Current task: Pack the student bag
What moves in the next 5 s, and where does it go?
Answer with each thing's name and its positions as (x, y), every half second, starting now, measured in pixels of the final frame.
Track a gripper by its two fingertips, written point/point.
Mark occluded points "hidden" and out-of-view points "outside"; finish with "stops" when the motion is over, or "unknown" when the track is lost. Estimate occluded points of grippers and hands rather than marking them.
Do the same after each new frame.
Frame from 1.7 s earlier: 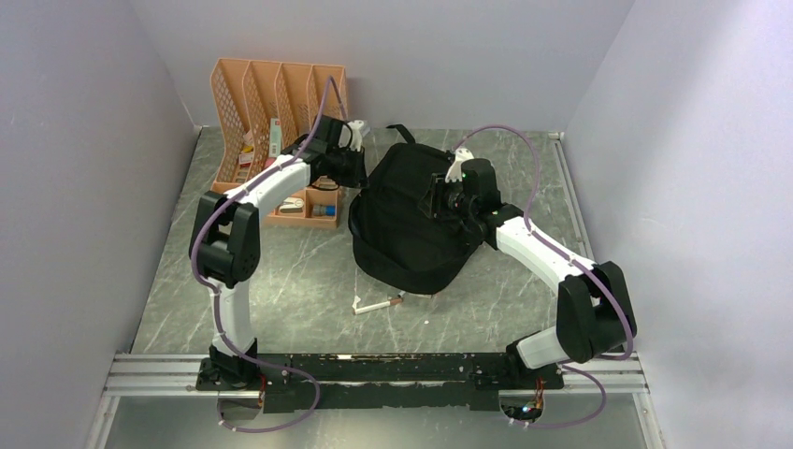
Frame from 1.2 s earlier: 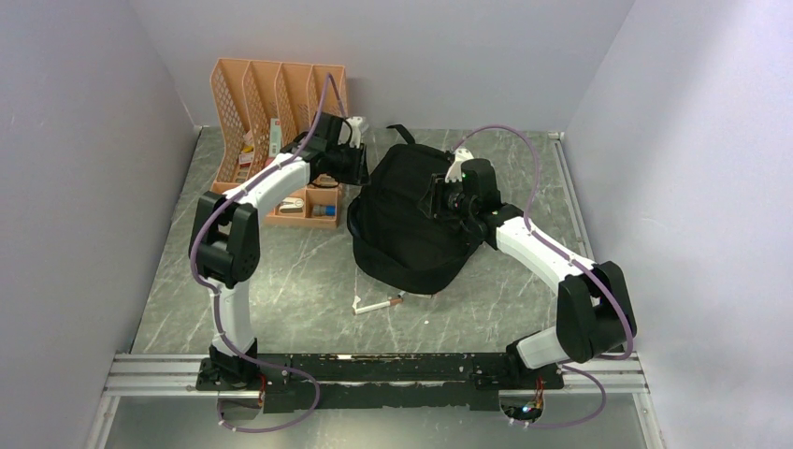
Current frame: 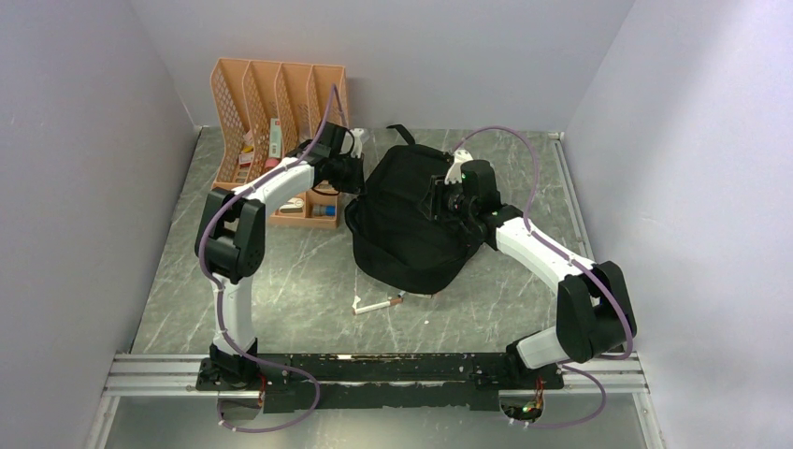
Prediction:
robot's left gripper: (365, 193)/(365, 193) (364, 188)/(366, 189) (366, 194)/(366, 194) (362, 189)/(362, 189) (358, 183)/(371, 190) (355, 183)/(370, 197) (360, 188)/(370, 199) (365, 192)/(366, 193) (365, 193)/(365, 193) (349, 192)/(349, 192) (354, 192)/(354, 192)

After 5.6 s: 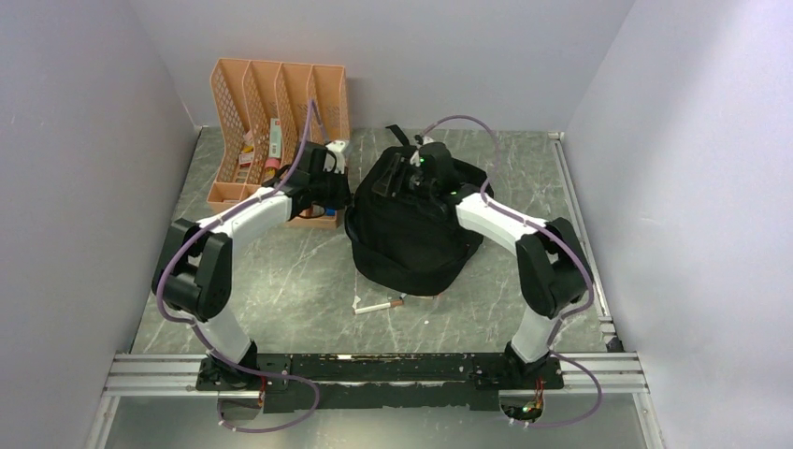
robot's left gripper: (352, 202)/(352, 202) (352, 199)/(352, 199) (349, 203)/(349, 203) (346, 205)/(346, 205) (345, 203)/(345, 203) (354, 186)/(354, 186) (356, 173)/(356, 173) (363, 172)/(376, 175) (418, 256)/(427, 263) (415, 277)/(424, 283) (422, 260)/(436, 269)
robot's right gripper: (373, 188)/(386, 192) (364, 192)/(375, 196) (369, 189)/(370, 190) (368, 178)/(368, 178) (375, 192)/(378, 192) (423, 195)/(436, 196) (445, 212)/(461, 216) (472, 226)/(489, 235) (465, 239)/(480, 246) (469, 253)/(472, 255) (468, 252)/(468, 252)

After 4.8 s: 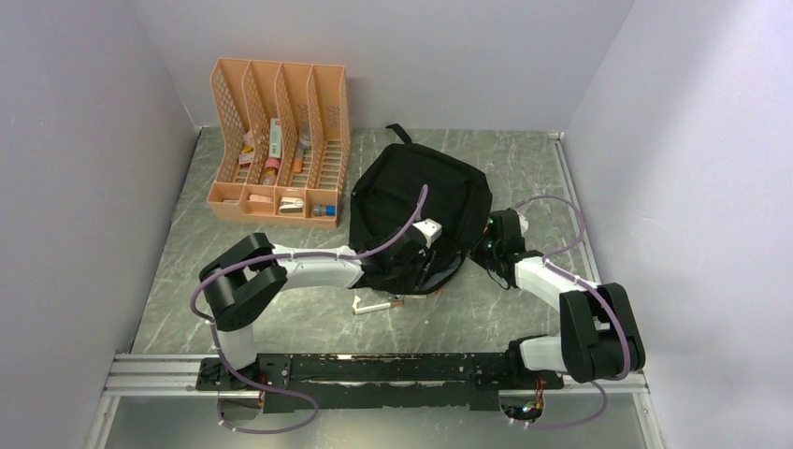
robot's left gripper: (415, 272)/(426, 280) (442, 247)/(456, 256) (438, 243)/(455, 252) (442, 238)/(461, 241) (444, 239)/(459, 240) (446, 233)/(460, 234) (449, 232)/(461, 232) (450, 236)/(462, 236) (448, 244)/(460, 244) (457, 243)/(457, 243) (462, 240)/(462, 240)

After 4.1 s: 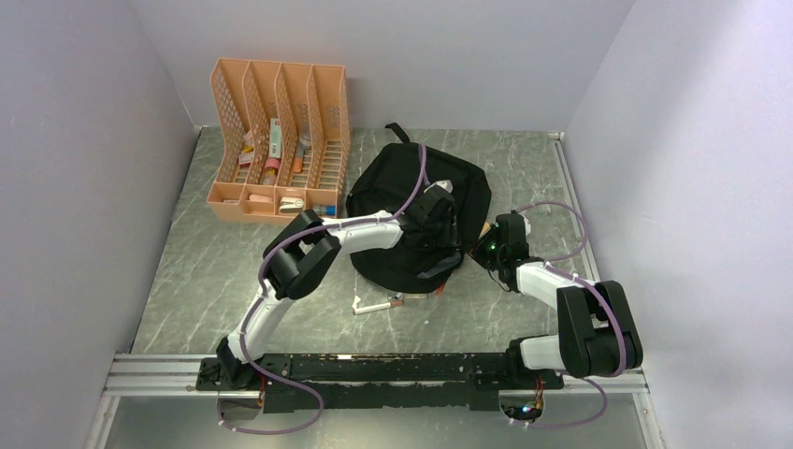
robot's left gripper: (449, 244)/(461, 244) (457, 243)/(457, 243) (464, 242)/(464, 242) (457, 248)/(457, 248) (457, 244)/(457, 244) (458, 243)/(458, 243) (461, 242)/(461, 242) (452, 245)/(452, 245) (443, 244)/(443, 244) (426, 234)/(426, 234) (378, 222)/(378, 222)
robot's right gripper: (468, 250)/(468, 250) (468, 250)/(468, 250) (467, 250)/(467, 250) (469, 249)/(471, 250) (467, 241)/(480, 253) (461, 222)/(477, 236) (461, 229)/(463, 231) (467, 223)/(467, 223) stops

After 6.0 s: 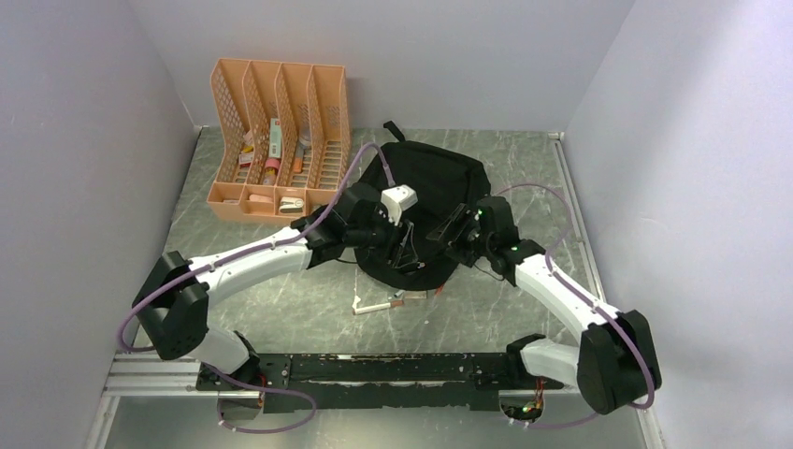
robot's left gripper: (403, 247)/(416, 258) (396, 267)/(412, 277) (394, 282)/(409, 290) (391, 272)/(413, 280) (398, 259)/(416, 265) (399, 272)/(411, 287) (398, 276)/(408, 292) (406, 260)/(419, 279) (404, 264)/(413, 281) (404, 269)/(413, 287) (408, 277)/(411, 284)
robot's right gripper: (428, 236)/(444, 251) (431, 248)/(447, 260) (430, 264)/(447, 280) (431, 269)/(433, 272) stops

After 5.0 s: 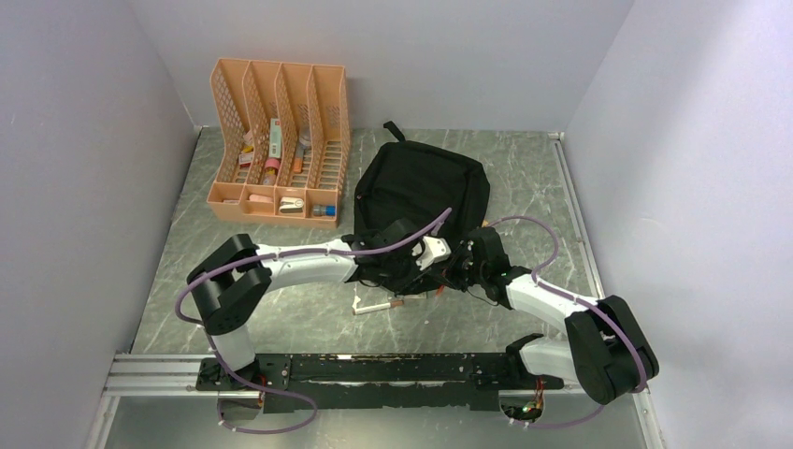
robot's left gripper: (408, 278)/(411, 284) (413, 280)/(413, 280) (420, 281)/(420, 281) (406, 274)/(406, 274) (388, 274)/(388, 274) (359, 251)/(359, 251) (355, 227)/(355, 227) stops
robot's right gripper: (429, 274)/(429, 274) (428, 274)/(429, 275) (428, 272)/(429, 273) (432, 272)/(432, 272) (434, 275)/(435, 275) (438, 274)/(439, 275) (438, 267)/(439, 267) (424, 226)/(440, 224) (378, 248)/(390, 234) (371, 257)/(377, 247) (374, 253)/(374, 253)

